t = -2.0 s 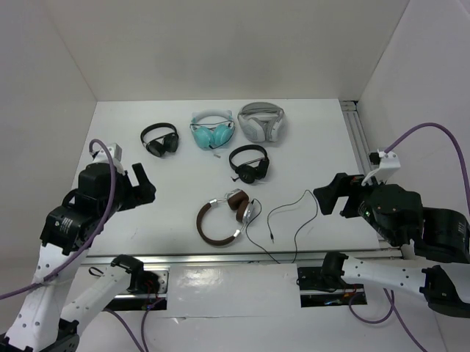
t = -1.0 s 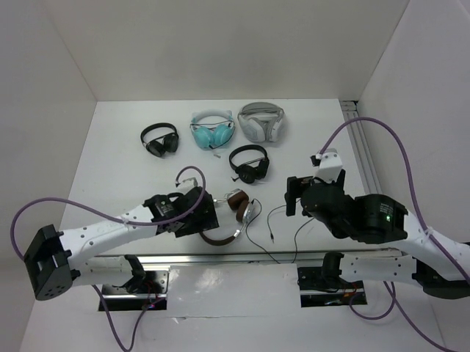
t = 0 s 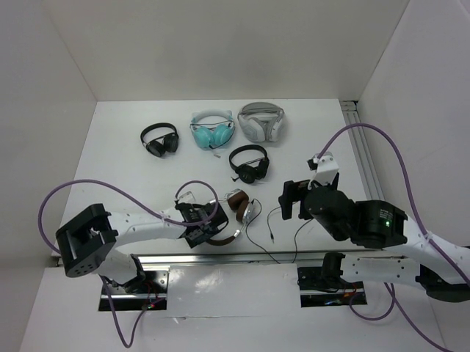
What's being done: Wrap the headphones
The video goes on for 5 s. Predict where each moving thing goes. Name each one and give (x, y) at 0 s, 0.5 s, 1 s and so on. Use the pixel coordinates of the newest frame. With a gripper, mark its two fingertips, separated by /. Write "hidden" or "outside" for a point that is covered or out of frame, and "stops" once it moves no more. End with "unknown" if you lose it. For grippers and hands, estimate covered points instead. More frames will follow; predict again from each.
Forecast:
brown and silver headphones: (226, 217) (236, 224) (218, 229) (194, 146) (182, 117) (174, 120) (176, 123) (184, 133) (194, 147) (213, 177) (232, 213)
robot's left gripper: (198, 242)/(212, 234) (207, 240)/(207, 240) (188, 238)/(188, 238) (153, 151)/(153, 151) (145, 124)/(145, 124) (134, 127)/(134, 127) (139, 129)/(139, 129) (136, 133)/(136, 133) (155, 150)/(155, 150) (182, 165)/(182, 165) (211, 192)/(211, 192)
robot's right gripper: (280, 198)/(309, 191) (284, 198)/(312, 191) (280, 207)/(300, 191) (246, 210)/(267, 190) (236, 170)/(260, 160) (230, 185)/(245, 173) (229, 182)/(236, 174) (240, 178)/(240, 178) (258, 173)/(258, 173) (270, 173)/(270, 173) (274, 176)/(274, 176)

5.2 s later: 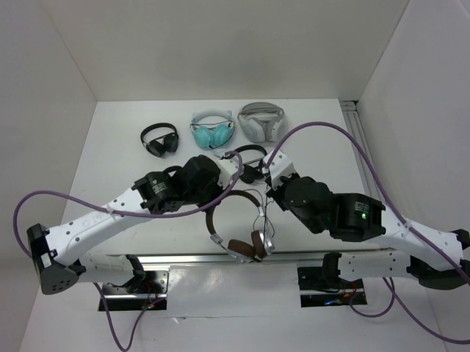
brown and silver headphones: (241, 229) (238, 242) (236, 239) (235, 235) (231, 221) (216, 197) (197, 171) (177, 146) (182, 146) (190, 159) (206, 189)
robot's left gripper: (219, 201)/(219, 201) (224, 208)/(224, 208) (214, 205)/(214, 205) (213, 198)/(213, 198) (207, 186)/(207, 186) (184, 169)/(184, 169) (155, 158)/(155, 158) (132, 154)/(132, 154) (144, 144)/(144, 144) (152, 169)/(152, 169) (176, 193)/(176, 193)
robot's right gripper: (272, 179)/(272, 179) (256, 193)/(256, 193) (255, 191)/(255, 191) (244, 189)/(245, 188) (230, 192)/(239, 182) (224, 191)/(232, 183) (218, 193)/(218, 193) (215, 219)/(215, 219) (208, 231)/(208, 231) (203, 225)/(203, 225) (217, 201)/(217, 201)

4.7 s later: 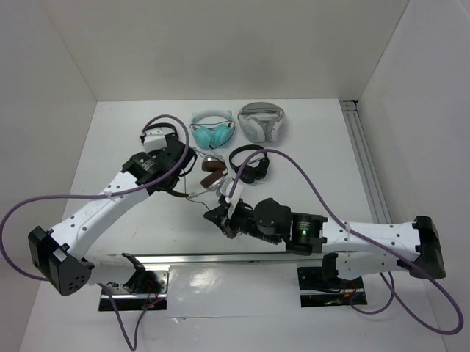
brown and silver headphones: (198, 173) (214, 203) (227, 217) (233, 213) (228, 216) (224, 214) (223, 207) (222, 199) (204, 171) (201, 158) (199, 150)
robot's left gripper: (161, 178)/(161, 178) (185, 203)/(185, 203) (195, 211)/(195, 211) (196, 206)/(196, 206) (190, 199)/(190, 199) (188, 190)/(188, 190) (184, 184)/(184, 184) (184, 182)/(184, 182) (160, 172)/(160, 172) (160, 157)/(160, 157) (161, 158)/(161, 158)
robot's right gripper: (204, 214)/(204, 214) (230, 196)/(230, 196) (246, 177)/(246, 177) (245, 171)/(246, 170) (232, 177)/(235, 173) (219, 179)/(222, 176) (218, 178)/(220, 175) (218, 174)/(218, 174) (211, 204)/(211, 204) (191, 227)/(191, 227) (178, 229)/(178, 228)

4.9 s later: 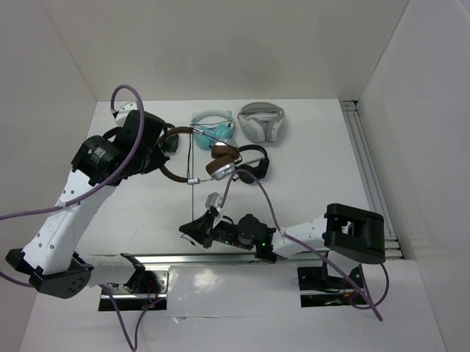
brown and silver headphones: (200, 155) (194, 130) (187, 137) (179, 149) (178, 168) (199, 202) (213, 221) (221, 221) (217, 216) (218, 209) (203, 197)
robot's left gripper: (160, 157)/(160, 157) (157, 141)/(157, 141) (150, 144)/(150, 144) (141, 162)/(141, 162) (140, 171)/(140, 171) (167, 193)/(167, 193) (184, 205)/(184, 205) (190, 204)/(190, 204) (186, 196)/(186, 196) (187, 191)/(187, 191) (172, 183)/(172, 183)
robot's right gripper: (179, 229)/(179, 229) (174, 245)/(174, 243) (174, 245)/(174, 245) (170, 244)/(170, 244) (191, 232)/(191, 232) (205, 209)/(205, 209) (224, 178)/(224, 178) (237, 175)/(238, 175) (237, 173)/(241, 168) (245, 166)/(253, 159) (261, 163)/(271, 157)

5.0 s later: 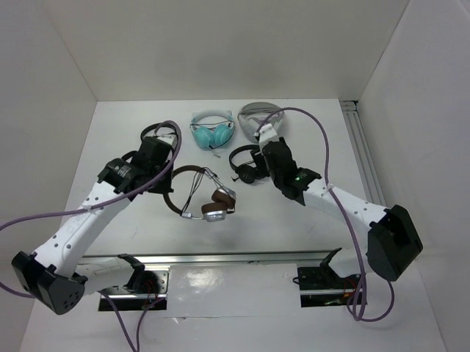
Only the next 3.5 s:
brown and silver headphones: (201, 196) (196, 181) (193, 175) stops
robot's left gripper: (168, 186)/(168, 186) (164, 183)/(164, 183) (165, 182)/(165, 182) (161, 187)/(167, 184) (155, 183)/(174, 170) (135, 170)/(157, 160) (110, 210)/(135, 207) (119, 221)/(144, 216)
robot's right gripper: (264, 161)/(280, 154) (271, 142)/(293, 140) (263, 150)/(286, 147) (253, 167)/(276, 161) (246, 179)/(271, 169) (261, 176)/(288, 169) (303, 177)/(330, 171) (319, 189)/(346, 185)

